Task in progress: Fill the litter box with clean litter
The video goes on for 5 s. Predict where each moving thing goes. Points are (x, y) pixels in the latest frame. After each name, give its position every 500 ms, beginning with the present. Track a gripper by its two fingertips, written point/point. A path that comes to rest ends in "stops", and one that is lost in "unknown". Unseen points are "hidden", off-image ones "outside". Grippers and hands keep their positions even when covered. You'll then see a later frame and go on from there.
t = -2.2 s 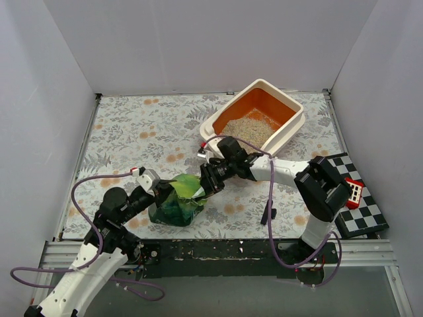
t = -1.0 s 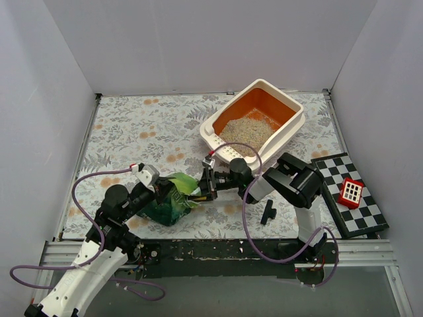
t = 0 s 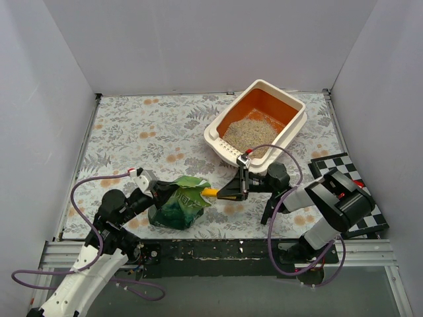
green litter bag: (178, 203) (178, 203) (179, 203) (180, 202) (184, 200) stops
yellow scoop: (206, 193) (219, 195) (228, 193) (230, 189) (230, 187) (230, 188) (235, 180) (240, 170) (251, 141) (258, 131) hidden
robot's right gripper: (217, 192)/(217, 194) (231, 196)/(231, 198) (240, 195)/(239, 197) (243, 192)/(242, 194) (248, 195)/(247, 195) (247, 196)/(246, 196) (248, 193)/(248, 194) (253, 181)/(253, 183) (260, 152)/(260, 155) (262, 140)/(265, 143) (253, 127)/(258, 128)

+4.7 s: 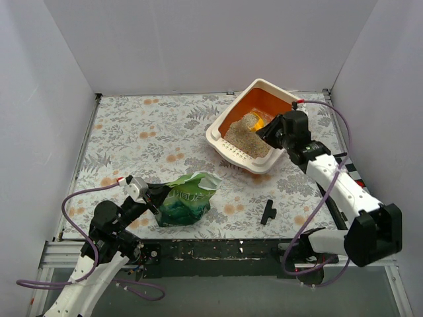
green litter bag: (187, 199) (187, 199) (187, 199) (187, 199) (187, 199) (184, 202) (180, 205) (177, 206) (174, 206) (171, 205) (171, 204)
yellow scoop: (259, 127) hidden hidden (239, 160) (231, 176) (217, 185) (203, 194) (194, 199) (189, 201) (184, 202) (184, 202)
robot's right gripper: (258, 132)/(262, 135) (254, 129)/(259, 129) (247, 130)/(253, 128) (248, 164)/(252, 162) (240, 178)/(244, 176) (218, 183)/(222, 181) (201, 195)/(205, 194) (188, 207)/(190, 208) (177, 206)/(179, 208) (181, 203)/(182, 205) (185, 201)/(186, 202)

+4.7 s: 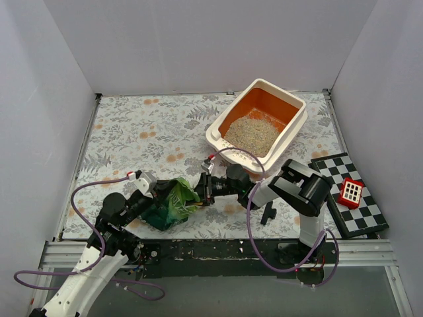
green litter bag: (170, 205) (171, 203) (173, 202) (174, 202) (175, 202) (176, 202) stops
yellow scoop: (182, 203) (186, 201) (195, 198) (207, 193) (217, 193) (223, 192) (224, 191) (226, 189) (228, 189) (235, 188) (240, 183)
robot's right gripper: (183, 201)/(185, 202) (190, 200)/(191, 202) (200, 195)/(201, 197) (214, 194)/(214, 196) (226, 194)/(226, 196) (233, 197)/(233, 198) (235, 197)/(235, 198) (238, 197)/(238, 198) (242, 198)/(242, 199) (247, 198)/(247, 200) (246, 191)/(247, 194)

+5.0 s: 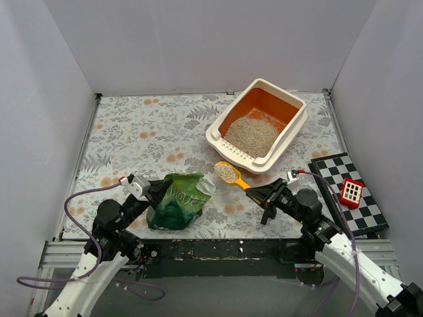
green litter bag: (179, 201) (179, 201) (179, 202) (179, 202) (179, 202) (181, 203) (190, 199) (195, 197) (202, 192) (209, 188) (208, 190)
yellow scoop: (240, 182) (244, 148) hidden hidden hidden (239, 114) (203, 141) (180, 155) (180, 159) stops
robot's left gripper: (171, 178)/(172, 179) (170, 178)/(172, 180) (170, 179)/(171, 180) (170, 179)/(171, 180) (172, 180)/(173, 182) (178, 182)/(179, 183) (185, 179)/(186, 181) (188, 177)/(189, 179) (198, 170)/(198, 171) (202, 164)/(203, 166) (191, 169)/(196, 177)
robot's right gripper: (246, 189)/(247, 192) (247, 160)/(247, 162) (267, 133)/(269, 136) (274, 116)/(279, 118) (276, 110)/(282, 109) (244, 122)/(249, 121) (196, 152)/(199, 151) (185, 157)/(190, 155) (205, 123)/(219, 118) (240, 150)/(255, 141) (247, 175)/(261, 159)

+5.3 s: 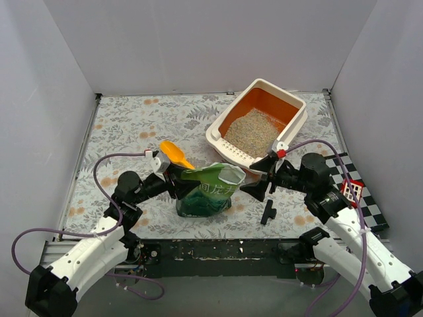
green litter bag: (208, 190) (209, 190) (209, 193) (208, 193) (208, 193) (208, 194) (213, 196) (215, 204) (217, 209) stops
robot's left gripper: (194, 171)/(200, 181) (200, 174)/(201, 175) (198, 178)/(199, 180) (198, 179)/(199, 180) (198, 179)/(199, 181) (198, 179)/(199, 180) (196, 178)/(197, 178) (197, 194)/(198, 195) (198, 210)/(198, 210) (196, 213)/(196, 212) (195, 213)/(196, 213)
robot's right gripper: (240, 186)/(249, 167) (235, 191)/(240, 169) (233, 188)/(234, 168) (229, 189)/(229, 180) (229, 187)/(229, 178) (227, 178)/(227, 178) (230, 178)/(230, 178) (235, 192)/(235, 192) (238, 206)/(238, 206) (242, 187)/(246, 183) (223, 214)/(222, 199)

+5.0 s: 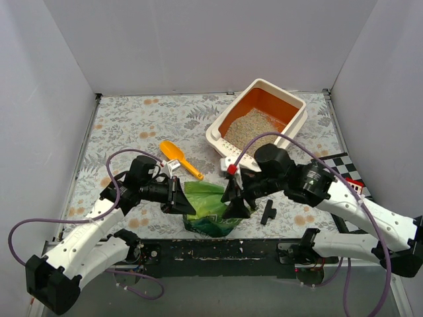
green litter bag: (217, 210) (217, 210) (217, 211) (219, 211) (221, 210) (223, 209) (223, 213) (213, 201) stops
robot's left gripper: (195, 213)/(196, 212) (195, 213)/(196, 213) (197, 210)/(198, 209) (192, 177)/(195, 183) (200, 187)/(203, 198) (215, 196)/(218, 211) (214, 208)/(215, 209) (206, 185)/(206, 187) (202, 197)/(203, 198) (200, 196)/(200, 198) (199, 196)/(200, 198)
robot's right gripper: (221, 216)/(221, 201) (216, 222)/(215, 205) (219, 219)/(219, 218) (224, 213)/(224, 213) (228, 211)/(228, 211) (228, 211)/(228, 211) (229, 211)/(229, 211) (221, 190)/(221, 190) (222, 193)/(224, 183) (239, 196)/(240, 175) (236, 199)/(234, 180)

